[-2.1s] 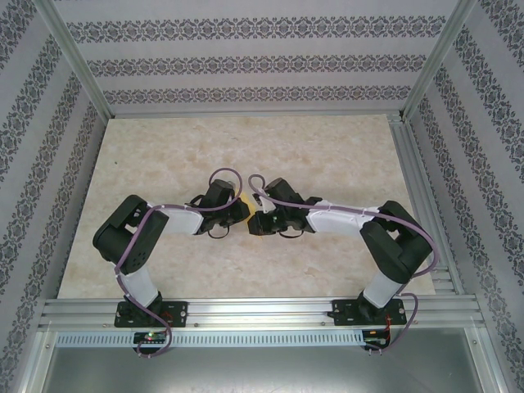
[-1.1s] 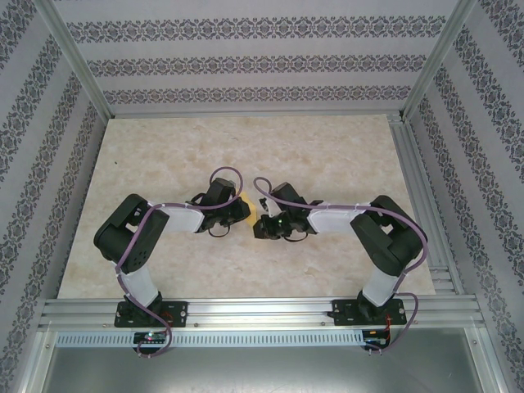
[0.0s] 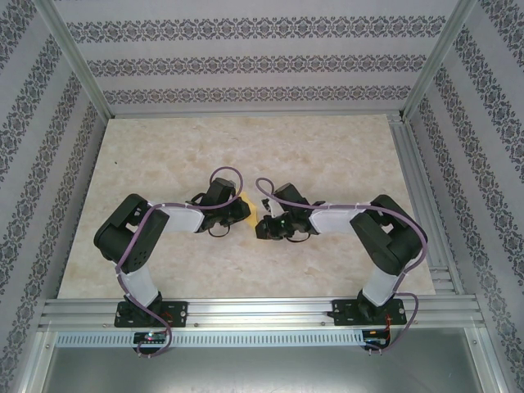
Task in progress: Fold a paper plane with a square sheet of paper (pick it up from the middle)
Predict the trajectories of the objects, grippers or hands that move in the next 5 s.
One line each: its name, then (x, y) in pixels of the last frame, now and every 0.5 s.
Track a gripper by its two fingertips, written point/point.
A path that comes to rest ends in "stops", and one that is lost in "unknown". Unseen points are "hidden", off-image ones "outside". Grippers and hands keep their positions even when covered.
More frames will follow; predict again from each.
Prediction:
robot's left gripper: (238, 207)/(241, 206) (238, 207)/(241, 206) (238, 207)/(241, 206) (238, 207)/(241, 205) (230, 202)/(233, 200) (228, 199)/(232, 198) (217, 191)/(220, 190) (222, 185)/(226, 184) (245, 212)/(247, 212) stops

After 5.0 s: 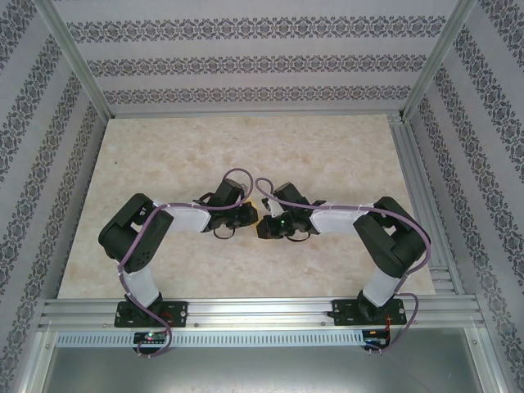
robot's left gripper: (247, 212)/(249, 211) (247, 211)/(249, 211) (236, 202)/(239, 201) (237, 200)/(240, 199) (237, 200)/(240, 199) (232, 195)/(236, 194) (231, 194)/(236, 192) (222, 183)/(229, 181) (225, 195)/(230, 194) (222, 194)/(232, 191) (235, 200)/(254, 198)
robot's right gripper: (255, 239)/(256, 239) (255, 241)/(256, 241) (256, 241)/(256, 241) (254, 237)/(255, 237) (249, 227)/(250, 227) (252, 232)/(252, 232) (252, 233)/(253, 233) (252, 233)/(253, 233) (254, 236)/(255, 236) (267, 209)/(280, 208) (296, 201)/(318, 203)

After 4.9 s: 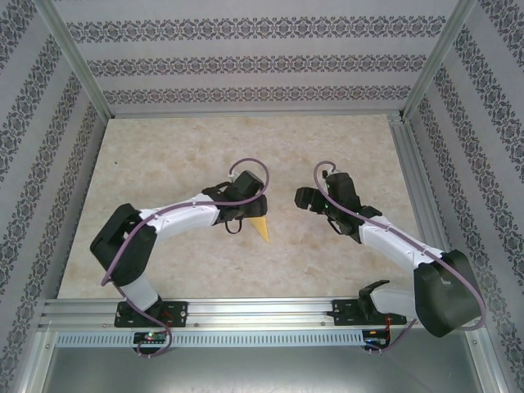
yellow folded paper plane: (255, 212) (255, 212) (267, 212) (279, 213) (273, 217) (268, 219) stops
robot's left gripper: (233, 200)/(252, 197) (239, 203)/(247, 202) (245, 199)/(245, 199) (262, 198)/(263, 197) (255, 207)/(255, 207) (248, 211)/(248, 211) stops
robot's right gripper: (295, 199)/(316, 201) (297, 203)/(319, 204) (297, 202)/(318, 204) (295, 200)/(312, 202) (280, 219)/(292, 220) (268, 224)/(277, 224) (267, 230)/(276, 230) (261, 234)/(272, 233) (262, 232)/(270, 232) (263, 230)/(274, 230) (263, 235)/(272, 236)

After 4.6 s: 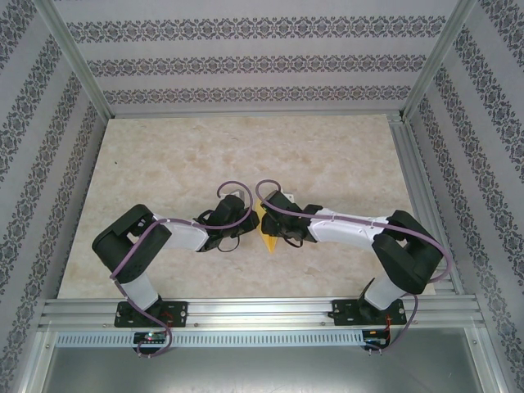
yellow folded paper plane: (268, 219) (267, 219) (267, 219) (267, 219) (254, 187) (246, 179) stops
robot's left gripper: (249, 211)/(249, 211) (250, 211)/(250, 211) (247, 213)/(247, 213) (221, 211)/(232, 205) (179, 218)/(202, 205) (167, 224)/(194, 210) (167, 224)/(193, 210) (166, 225)/(193, 211) (155, 207)/(183, 193) (119, 201)/(147, 185) (128, 198)/(158, 189)
robot's right gripper: (264, 231)/(274, 231) (263, 237)/(272, 237) (263, 234)/(269, 234) (267, 233)/(268, 233) (254, 198)/(255, 198) (243, 189)/(244, 189) (243, 192)/(246, 191) (242, 192)/(248, 190) (258, 150)/(283, 146) (349, 166)/(380, 173) (352, 181)/(381, 186)

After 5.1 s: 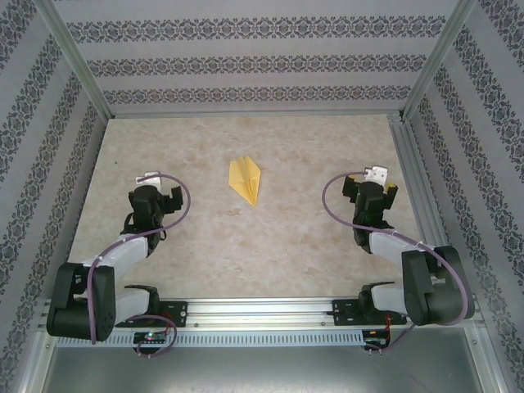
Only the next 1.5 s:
robot's left gripper: (132, 194)/(162, 186) (144, 184)/(173, 181) stops

